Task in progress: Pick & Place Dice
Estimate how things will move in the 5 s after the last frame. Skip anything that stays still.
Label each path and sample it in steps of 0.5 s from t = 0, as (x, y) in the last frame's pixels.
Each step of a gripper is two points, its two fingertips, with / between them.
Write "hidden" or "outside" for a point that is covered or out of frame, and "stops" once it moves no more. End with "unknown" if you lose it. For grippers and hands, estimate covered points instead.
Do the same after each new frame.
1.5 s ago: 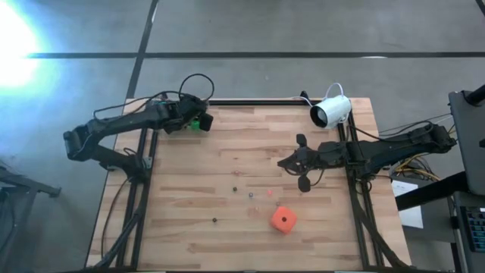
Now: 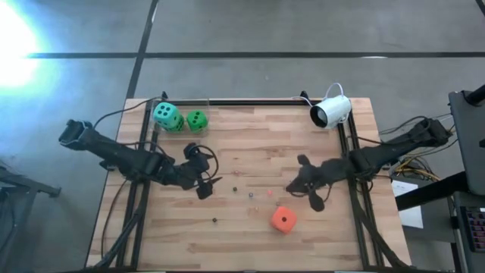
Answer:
large orange die: (283, 220) (283, 220) (283, 219) (277, 215) (266, 209) (255, 203) (252, 199) (251, 197) (248, 187) (248, 170) (249, 161)
tiny pink die: (257, 209) (257, 209) (257, 209) hidden hidden hidden hidden hidden (236, 173) hidden hidden
robot's right gripper: (287, 191)/(286, 190) (300, 203)/(300, 202) (304, 227)/(304, 226) (291, 237)/(291, 236) (279, 210)/(279, 209) (266, 199)/(266, 198) (265, 211)/(265, 210) (257, 220)/(257, 219) (249, 202)/(249, 201) (247, 175)/(247, 174) (256, 168)/(256, 167)

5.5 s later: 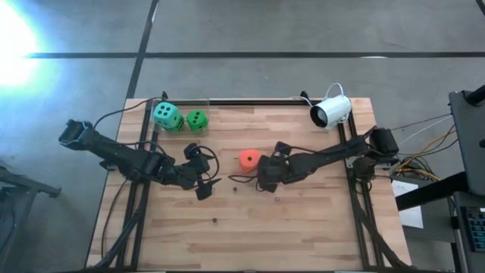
large orange die: (249, 161) (247, 161) (244, 162) (242, 161) (236, 157) stops
robot's left gripper: (215, 158)/(221, 178) (215, 158)/(221, 178) (215, 158)/(221, 178) (215, 158)/(222, 178) (215, 158)/(222, 178) (215, 158)/(222, 178) (217, 148)/(225, 167) (232, 147)/(234, 167) (233, 143)/(238, 160) stops
robot's right gripper: (266, 163)/(267, 162) (259, 160)/(259, 159) (255, 160)/(256, 160) (254, 177)/(254, 176) (247, 163)/(247, 162) (255, 162)/(255, 161) (269, 162)/(269, 161) (274, 162)/(274, 162) stops

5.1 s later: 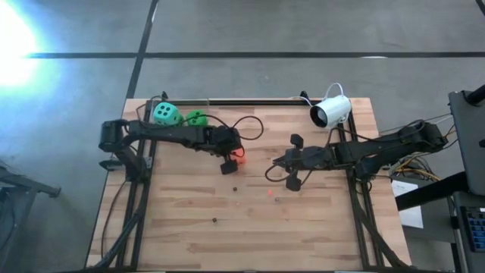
robot's left gripper: (232, 143)/(237, 161) (233, 144)/(238, 161) (233, 144)/(237, 161) (232, 144)/(237, 162) (232, 144)/(235, 162) (231, 143)/(235, 161) (232, 143)/(235, 162) (231, 143)/(235, 161) (231, 146)/(235, 164) (231, 149)/(234, 166) (233, 155)/(234, 173)

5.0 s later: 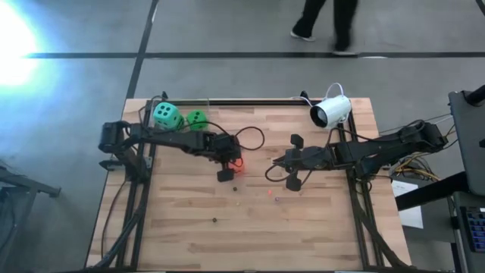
large orange die: (234, 164) (235, 165) (235, 165) (235, 165) (235, 165) (235, 165) (235, 165) (236, 166) (235, 166) (232, 160) (218, 137)
robot's left gripper: (233, 155)/(234, 173) (233, 153)/(235, 172) (234, 154)/(236, 172) (233, 154)/(236, 172) (232, 156)/(235, 173) (232, 158)/(235, 175) (232, 158)/(235, 174) (234, 158)/(236, 173) (233, 157)/(236, 172) (231, 151)/(234, 167) (215, 127)/(222, 143)

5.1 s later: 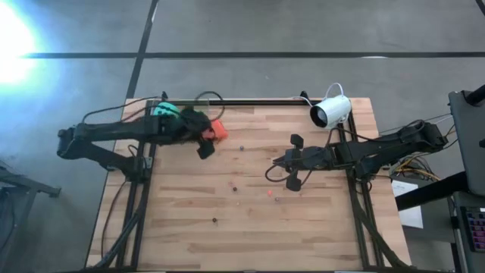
large orange die: (214, 132) (198, 109) (196, 108) (196, 108) (197, 113) stops
robot's left gripper: (208, 121)/(216, 136) (190, 103)/(203, 113) (186, 101)/(201, 112) (187, 101)/(202, 113) (189, 103)/(203, 115) (188, 103)/(203, 114) (188, 103)/(203, 115) (189, 104)/(204, 115) (187, 103)/(203, 114) stops

